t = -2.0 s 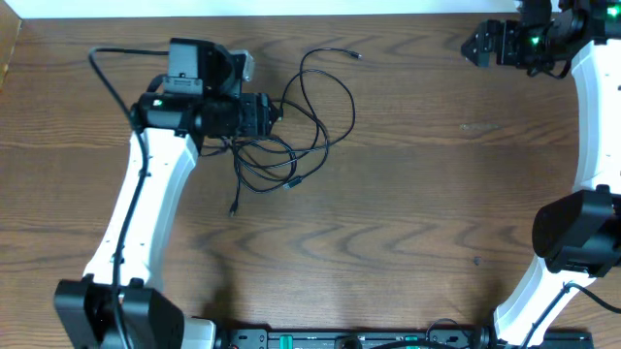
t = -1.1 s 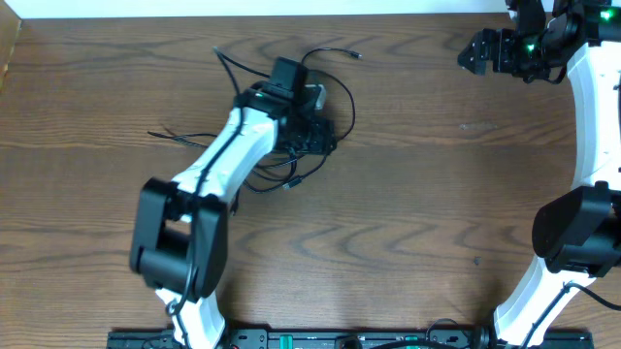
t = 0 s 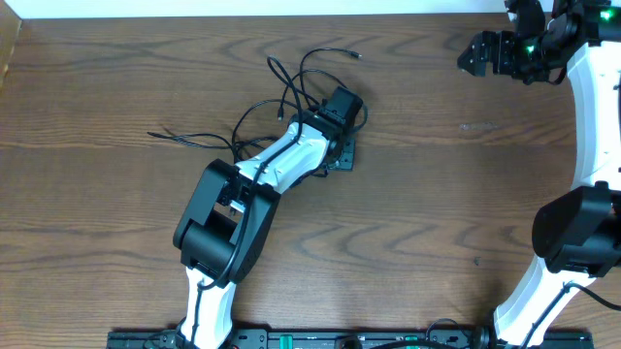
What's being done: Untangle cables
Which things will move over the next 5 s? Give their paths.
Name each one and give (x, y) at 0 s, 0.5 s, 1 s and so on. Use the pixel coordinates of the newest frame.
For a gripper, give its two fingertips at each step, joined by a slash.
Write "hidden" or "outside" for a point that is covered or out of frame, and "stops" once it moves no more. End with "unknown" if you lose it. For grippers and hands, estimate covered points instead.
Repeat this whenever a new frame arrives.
long black cable: (299, 136) (300, 138) (299, 134) (291, 152) (287, 166) (286, 171) (289, 168) (304, 158) (356, 134) (433, 103) (449, 97)
short black USB cable: (254, 141) (254, 141) (247, 126) (220, 129) (203, 133) (191, 131) (183, 134) (177, 149) (186, 129) (205, 84) (223, 93)
robot's left gripper: (324, 159)/(345, 160) (333, 160)/(334, 161) (305, 74)/(307, 73) (229, 19)/(231, 19) outside outside outside outside outside outside (38, 31)/(41, 30)
robot's right gripper: (459, 62)/(502, 66) (459, 62)/(502, 66) (441, 64)/(484, 66) (374, 74)/(414, 65) (300, 114)/(334, 97) (253, 160)/(282, 145) (240, 179)/(268, 168) (262, 179)/(263, 178) (340, 94)/(340, 94) (438, 76)/(438, 76) (434, 74)/(434, 74)

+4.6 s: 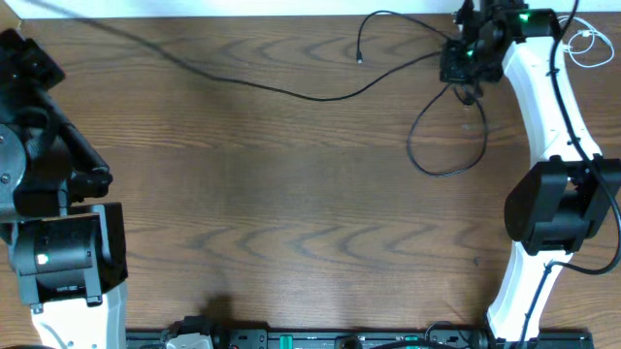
long black cable: (448, 97) (450, 97) (464, 95) (514, 97) (412, 109) (406, 112) (406, 112) (406, 112) (406, 112) (409, 110) (413, 106)
short black USB cable: (209, 76) (227, 97) (229, 103) (247, 74) (228, 133) (243, 145) (246, 132) (247, 126) (247, 126) (247, 120) (232, 106)
robot's left gripper: outside (53, 32)/(55, 31) (2, 61)/(4, 59) outside (103, 86)/(113, 83) (202, 95)/(222, 93) (295, 104)/(314, 108) (332, 128)/(349, 133) (342, 139)/(359, 145) (341, 140)/(343, 141) (291, 76)/(292, 76)
robot's right gripper: (445, 74)/(445, 74) (431, 75)/(431, 75) (467, 73)/(467, 73) (518, 72)/(518, 72) (384, 96)/(384, 96) (373, 101)/(373, 101) (380, 96)/(380, 96) (381, 96)/(381, 96) (381, 96)/(381, 96) (383, 97)/(383, 97) (392, 88)/(392, 88)

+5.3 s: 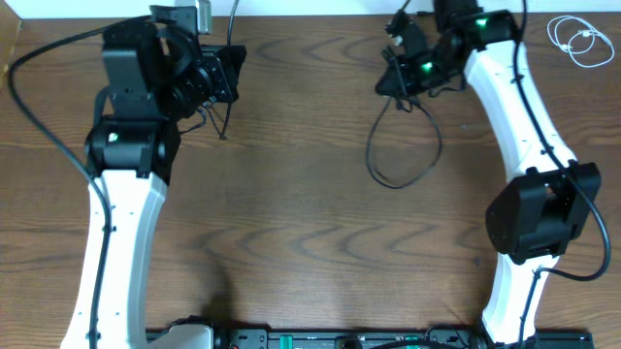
long black cable: (408, 105) (355, 118) (350, 133) (347, 139) stops
short black USB cable: (209, 97) (209, 97) (202, 97) (205, 103) (209, 112) (286, 101) (414, 76) (542, 52) (589, 79) (612, 110) (613, 102)
robot's left gripper: (243, 50)/(245, 50) (229, 26)/(231, 26) outside outside outside (172, 30)/(173, 29) (184, 70)/(199, 50) (184, 70)/(200, 51) (185, 73)/(201, 55) (186, 75)/(202, 57) (201, 81)/(217, 63)
robot's right gripper: (379, 89)/(379, 89) (291, 123)/(308, 116) (283, 116)/(303, 99) (268, 123)/(262, 92) (219, 140)/(217, 127) (276, 98)/(276, 98) outside outside outside outside outside

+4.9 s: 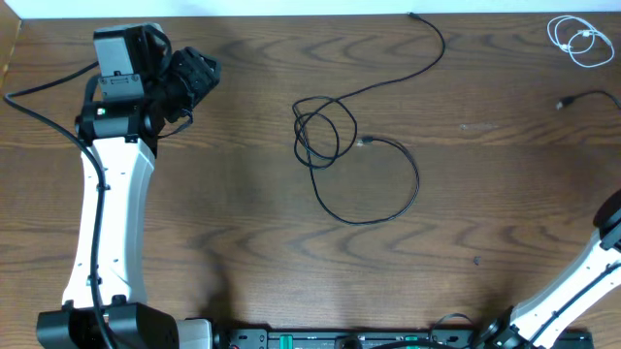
long black cable: (351, 139) (351, 139) (351, 139) (351, 139) (351, 139) (351, 139) (351, 139) (351, 139) (351, 139) (350, 132) (344, 102)
short black USB cable: (613, 103) (612, 101) (601, 122) (586, 153) stops
robot's left gripper: (201, 82)/(218, 64) (201, 81)/(217, 63) (201, 81)/(218, 64) (201, 81)/(218, 64) (211, 84)/(232, 72) (169, 101)/(191, 86) (156, 113)/(178, 97) (156, 115)/(179, 100) (157, 118)/(179, 103) (161, 118)/(183, 103) (205, 112)/(227, 100)
robot's right gripper: outside outside outside (591, 77)/outside (473, 68)/(508, 75) (350, 88)/(381, 78) (301, 110)/(326, 98) (291, 125)/(300, 122) (292, 126)/(300, 124) (296, 125)/(296, 125) (352, 25)/(352, 25)

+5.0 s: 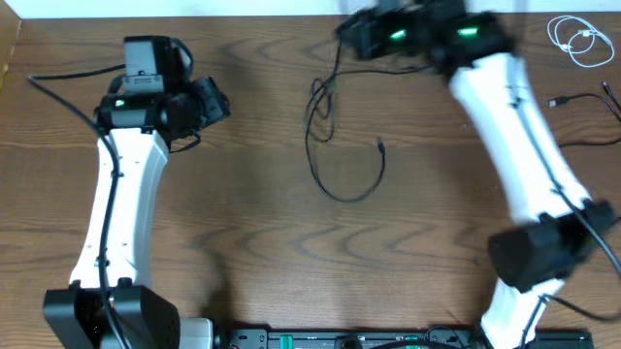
long black cable: (344, 102) (429, 95) (417, 110) (403, 109) (398, 105) (387, 94) (376, 84) (345, 79) (310, 75) (301, 79) (309, 87)
robot's left gripper: (205, 112)/(227, 100) (221, 98)/(242, 87) (316, 90)/(338, 87) (370, 114)/(390, 110) (378, 127)/(397, 124) (387, 133)/(393, 133) (332, 118)/(334, 118) (235, 47)/(237, 47) (265, 33)/(267, 33) (288, 35)/(289, 34) (299, 28)/(299, 27)
robot's right gripper: (352, 25)/(352, 25) (446, 8)/(446, 8) (407, 19)/(407, 19) (408, 20)/(408, 20) (408, 24)/(408, 24) (408, 25)/(408, 25) (467, 31)/(467, 31) (537, 66)/(537, 66) (422, 66)/(443, 64) (320, 96)/(342, 69) (295, 91)/(310, 67)

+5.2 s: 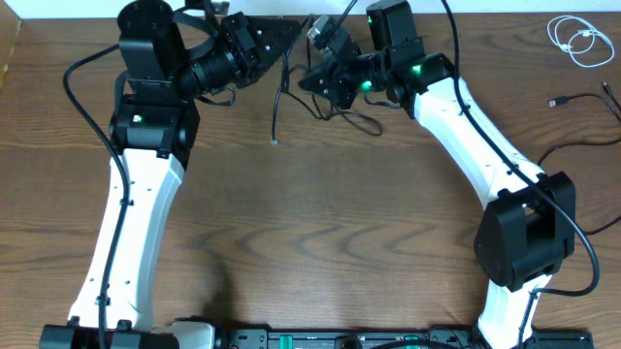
long black cable: (310, 85) (320, 82) (320, 105) (308, 98) (307, 88) (313, 85) (314, 85) (312, 83) (307, 82) (299, 84) (291, 85)
robot's left gripper: (295, 27)/(295, 26) (236, 44)/(237, 43) (226, 47)/(227, 46) (234, 53)/(235, 52) (252, 53)/(253, 52) (263, 49)/(264, 49) (275, 50)/(276, 50) (272, 35)/(272, 34) (230, 18)/(230, 17) (142, 14)/(142, 12) (114, 17)/(115, 16)
robot's right gripper: (302, 82)/(303, 80) (393, 71)/(393, 71) (450, 97)/(450, 97) (372, 96)/(401, 91) (353, 60)/(383, 48) (312, 81)/(327, 53) (268, 75)/(294, 69) (275, 67)/(298, 69) (351, 88)/(359, 89) (415, 99)/(424, 99) (423, 107)/(436, 105)

